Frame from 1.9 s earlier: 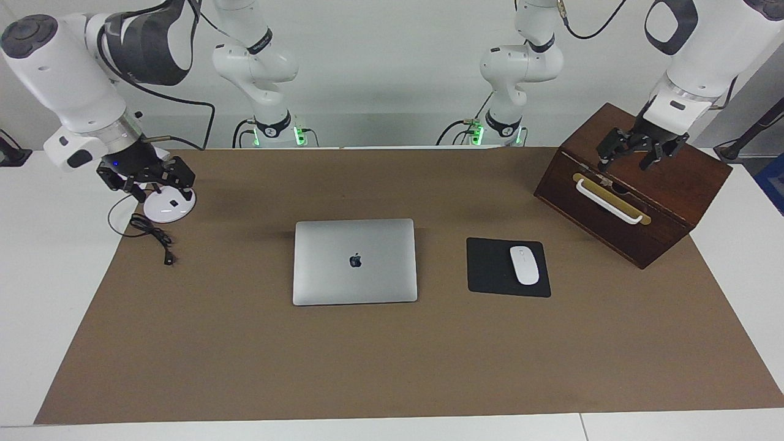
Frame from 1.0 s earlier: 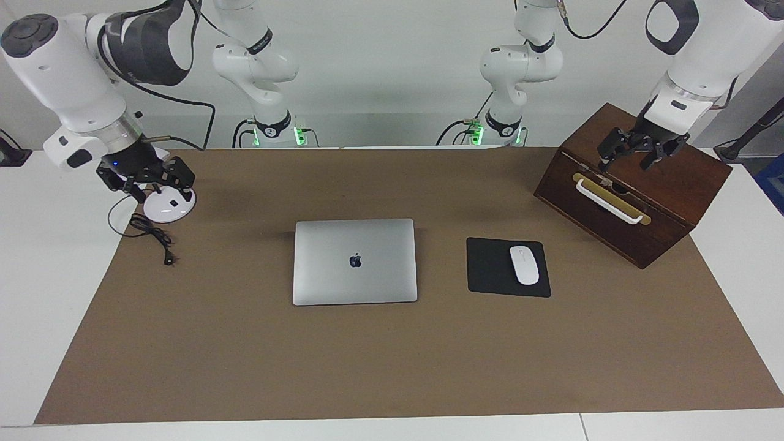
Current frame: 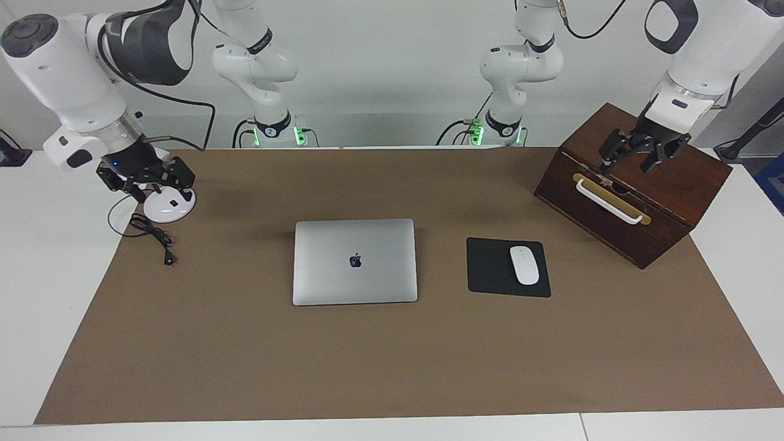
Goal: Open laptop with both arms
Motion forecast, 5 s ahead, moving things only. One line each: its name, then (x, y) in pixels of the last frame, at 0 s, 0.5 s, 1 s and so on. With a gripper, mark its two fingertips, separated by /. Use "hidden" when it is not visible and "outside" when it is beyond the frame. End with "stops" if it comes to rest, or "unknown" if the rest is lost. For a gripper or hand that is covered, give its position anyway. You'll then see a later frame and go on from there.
robot's left gripper: (610, 173)/(641, 172) (624, 175)/(624, 175) (622, 179)/(622, 179) (596, 195)/(596, 195) (560, 203)/(560, 203) (524, 203)/(524, 203) (497, 200)/(498, 200) (472, 198)/(473, 198) (454, 197)/(454, 197) (437, 210)/(437, 210) (430, 217)/(430, 217)
robot's right gripper: (144, 200)/(187, 198) (143, 201)/(186, 199) (142, 202)/(185, 201) (137, 212)/(182, 210) (141, 255)/(185, 254) (192, 300)/(231, 298) (242, 300)/(274, 299) (263, 271)/(294, 270) (256, 244)/(284, 243) (288, 236)/(309, 235) (309, 232)/(335, 229)

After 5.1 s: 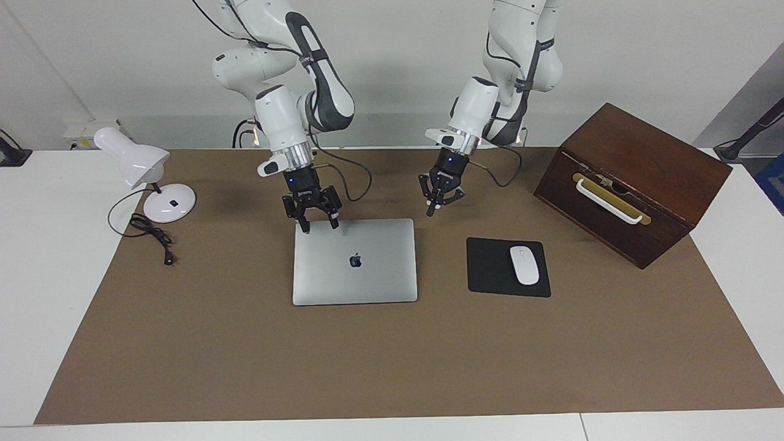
robot's left gripper: (429, 217)/(429, 217) (425, 225)/(425, 225) (413, 235)/(414, 235) (411, 241)/(411, 241) stops
robot's right gripper: (308, 232)/(335, 228) (301, 228)/(331, 223) (296, 220)/(326, 215) (301, 211)/(330, 205) (326, 196)/(353, 190) (330, 198)/(355, 194) (332, 206)/(356, 203) (335, 212)/(359, 210) (336, 219)/(361, 218) (336, 224)/(360, 223) (340, 233)/(364, 230)

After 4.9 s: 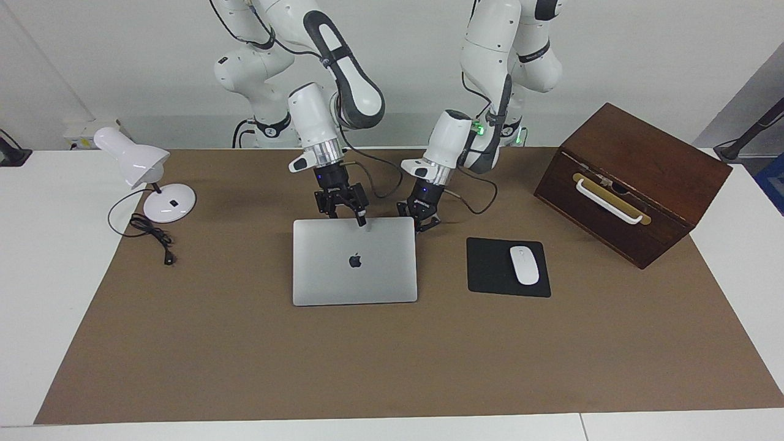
robot's right gripper: (340, 231)/(364, 229) (342, 238)/(366, 236) (341, 247)/(366, 241) (336, 253)/(362, 246) (346, 254)/(373, 245) (350, 260)/(381, 252) (340, 263)/(373, 255) (320, 268)/(355, 260) (310, 271)/(346, 263) (291, 270)/(329, 264) (259, 265)/(298, 258)

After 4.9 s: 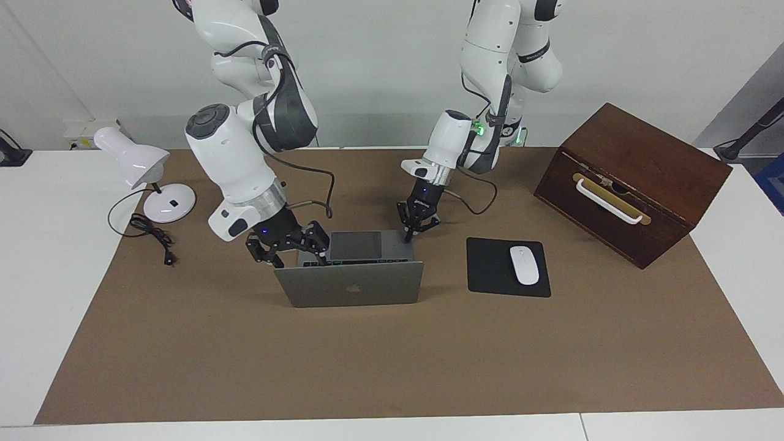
robot's left gripper: (407, 243)/(407, 243) (407, 243)/(407, 243) (407, 244)/(407, 244) (405, 249)/(405, 249) (408, 242)/(408, 243) (434, 228)/(434, 228) (490, 223)/(490, 223) (532, 205)/(549, 208) (578, 190)/(615, 191) (605, 184)/(641, 183) (614, 178)/(652, 178)
robot's right gripper: (273, 266)/(312, 261) (220, 248)/(260, 242) (147, 211)/(189, 204) (155, 204)/(196, 199) (165, 202)/(206, 197) (166, 201)/(207, 197) (166, 200)/(207, 196) (164, 199)/(205, 194) (162, 198)/(204, 193) stops

